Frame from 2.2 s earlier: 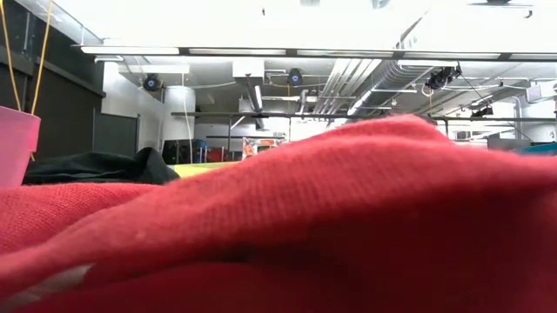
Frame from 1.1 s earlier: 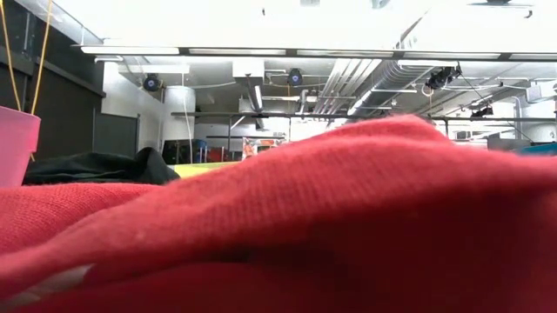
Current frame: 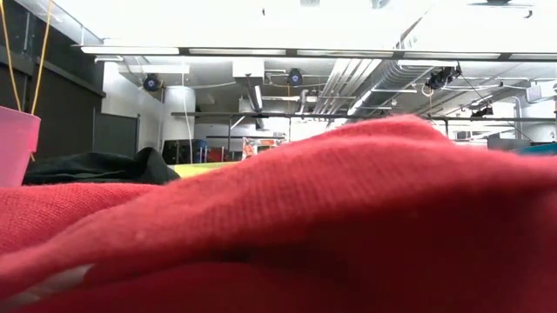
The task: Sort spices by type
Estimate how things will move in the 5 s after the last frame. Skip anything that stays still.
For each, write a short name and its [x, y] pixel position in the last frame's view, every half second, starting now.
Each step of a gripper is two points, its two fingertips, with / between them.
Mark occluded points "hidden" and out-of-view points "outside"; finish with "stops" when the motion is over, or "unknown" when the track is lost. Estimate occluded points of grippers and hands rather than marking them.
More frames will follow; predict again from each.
robot's right gripper: outside outside [314, 62]/[314, 62] [305, 146]/[305, 146] [313, 159]/[313, 159] [336, 170]/[336, 170] [362, 161]/[362, 161] [292, 128]/[292, 128] [308, 94]/[308, 94] [368, 162]/[368, 162] [320, 159]/[320, 159]

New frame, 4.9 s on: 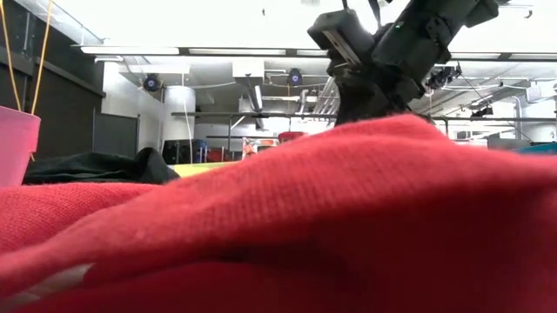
spice tin with red lid: [293, 154] [274, 157] [262, 158] [262, 158] [262, 158] [263, 158] hidden hidden hidden hidden [2, 106]
robot's left gripper: outside outside outside [278, 70]/[279, 50] [283, 142]/[279, 138] [275, 178]/[270, 182] [260, 143]/[258, 140] outside outside outside outside
robot's right gripper: [332, 160]/[332, 160] [251, 141]/[251, 141] [320, 28]/[320, 28] outside [435, 4]/[435, 4] [436, 7]/[436, 7] [436, 6]/[436, 6] [432, 8]/[432, 8] stops

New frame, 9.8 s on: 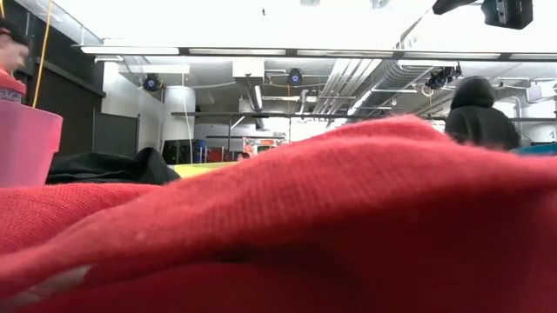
robot's left gripper: outside outside outside [155, 49]/[155, 49] [148, 56]/[148, 56] [148, 56]/[148, 56] [149, 59]/[149, 59] [149, 59]/[149, 59] [149, 59]/[149, 59] [149, 65]/[149, 65] [149, 66]/[149, 66]
robot's right gripper: [436, 12]/[436, 12] [440, 12]/[440, 12] [433, 25]/[433, 25] [402, 8]/[402, 8] [395, 52]/[395, 52] [391, 71]/[391, 71] [404, 141]/[404, 141] [438, 161]/[438, 161] [434, 58]/[434, 58] [432, 72]/[432, 72] [432, 73]/[432, 73]

